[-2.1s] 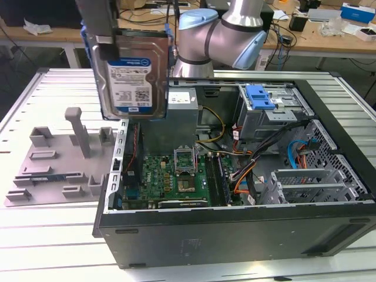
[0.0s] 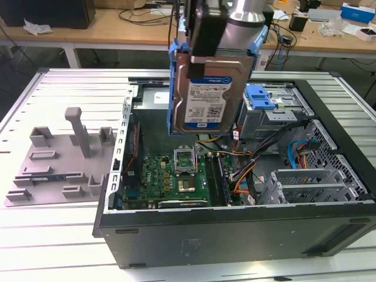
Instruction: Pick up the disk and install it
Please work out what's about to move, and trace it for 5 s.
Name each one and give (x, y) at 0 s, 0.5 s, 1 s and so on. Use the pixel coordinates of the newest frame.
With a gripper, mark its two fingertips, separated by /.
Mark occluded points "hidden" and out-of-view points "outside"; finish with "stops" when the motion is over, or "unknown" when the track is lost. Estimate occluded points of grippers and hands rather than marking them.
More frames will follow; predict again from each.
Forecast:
hard disk in blue caddy: (209, 93) (221, 96) (232, 98) (239, 100) (239, 100) (239, 100) (239, 100) (242, 102) (248, 106) (254, 110) (258, 112)
gripper: (190, 63)/(193, 74) (205, 67)/(208, 78) (224, 72)/(229, 83) (225, 72)/(229, 83) (225, 72)/(229, 83) (225, 72)/(229, 83) (225, 72)/(229, 83) (225, 72)/(229, 83) (233, 75)/(238, 86) (235, 80)/(240, 92) (236, 82)/(242, 95)

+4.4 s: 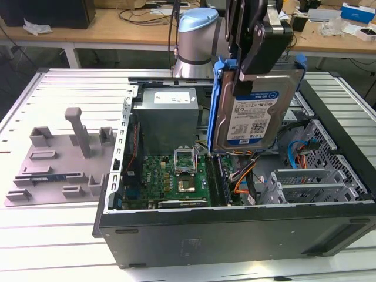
hard disk in blue caddy: (253, 109) (257, 112) (262, 114) (267, 117) (270, 119) (291, 123) (307, 125) (319, 127) (323, 129) (326, 130) (330, 132)
gripper: (235, 79)/(240, 90) (236, 82)/(242, 94) (237, 83)/(242, 95) (241, 86)/(245, 98) (256, 89)/(262, 102) (274, 93)/(281, 106) (293, 95)/(302, 108) (313, 97)/(323, 110) (327, 99)/(338, 113) stops

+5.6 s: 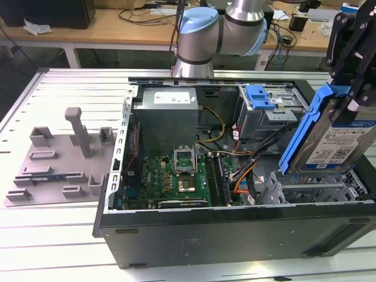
hard disk in blue caddy: (334, 133) (334, 134) (333, 135) (332, 136) (331, 138) (330, 139) (329, 140) (328, 142) (326, 146) (323, 148) (322, 149)
gripper: (330, 103)/(340, 117) (328, 105)/(339, 119) (327, 106)/(339, 119) (326, 108)/(337, 122) (325, 109)/(336, 123) (325, 110)/(335, 124) (325, 112)/(335, 125) (324, 114)/(334, 127) (322, 118)/(331, 132) (318, 124)/(327, 138) (317, 127)/(325, 140)

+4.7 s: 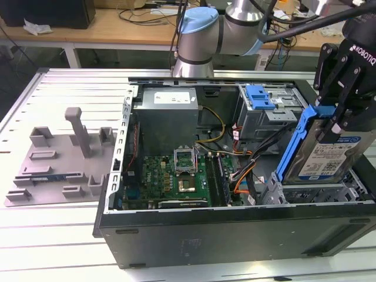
hard disk in blue caddy: (323, 149) (322, 150) (322, 150) (322, 150) (323, 148) (326, 142) (329, 136) (330, 134) (331, 132) stops
gripper: (317, 126)/(326, 140) (317, 126)/(325, 140) (317, 126)/(325, 140) (316, 126)/(325, 140) (317, 126)/(325, 140) (318, 123)/(327, 137) (323, 112)/(332, 126) (326, 104)/(336, 118) (327, 102)/(337, 116) stops

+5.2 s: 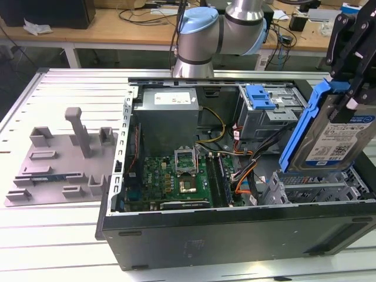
hard disk in blue caddy: (333, 130) (335, 130) (335, 131) (335, 131) (335, 132) (335, 134) (334, 136) (333, 138) (331, 141) (329, 144) (328, 147)
gripper: (328, 103)/(338, 116) (329, 104)/(340, 117) (330, 104)/(341, 118) (329, 104)/(340, 118) (329, 106)/(339, 119) (328, 107)/(339, 120) (328, 109)/(339, 122) (328, 111)/(338, 125) (327, 114)/(337, 128) (326, 117)/(336, 131) (324, 121)/(334, 135)

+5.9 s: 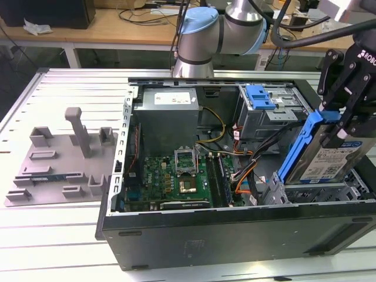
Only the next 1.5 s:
hard disk in blue caddy: (325, 153) (315, 168) (305, 183) (297, 194)
gripper: (321, 129)/(330, 142) (318, 134)/(328, 148) (316, 139)/(325, 153) (314, 136)/(327, 156)

